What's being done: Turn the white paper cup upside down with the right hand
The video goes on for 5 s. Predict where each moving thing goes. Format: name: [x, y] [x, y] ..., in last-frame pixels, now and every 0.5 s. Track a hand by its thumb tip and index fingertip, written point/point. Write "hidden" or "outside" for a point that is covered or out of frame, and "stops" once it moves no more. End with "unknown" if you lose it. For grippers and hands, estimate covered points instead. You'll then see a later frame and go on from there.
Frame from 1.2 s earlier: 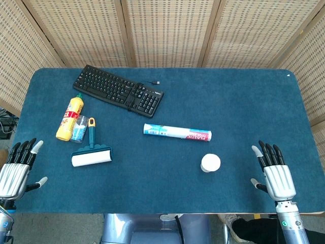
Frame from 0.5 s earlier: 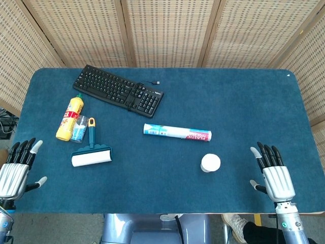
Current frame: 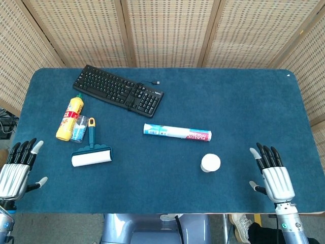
white paper cup: [210, 163] [210, 163] [210, 163] [210, 163] [210, 163] [210, 163] [203, 162] [196, 159] [199, 157] [203, 161] [205, 166]
right hand: [250, 182]/[250, 149] [236, 180]/[233, 150] [221, 177]/[214, 149] [213, 174]/[207, 149] [212, 173]/[207, 150] [212, 172]/[208, 151] [205, 170]/[203, 151] [197, 167]/[198, 150] [200, 165]/[203, 146] [204, 170]/[206, 146] [203, 175]/[202, 154]

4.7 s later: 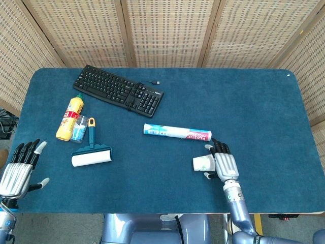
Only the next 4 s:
white paper cup: [204, 163] [205, 167] [204, 166] [204, 166] [204, 166] [197, 163] [189, 162] [193, 162] [198, 163]
right hand: [205, 173]/[206, 146] [202, 176]/[201, 156] [203, 174]/[202, 156] [200, 175]/[197, 157] [201, 175]/[198, 157] [192, 171]/[193, 155] [183, 169]/[187, 155] [188, 169]/[192, 155] [205, 172]/[209, 147]

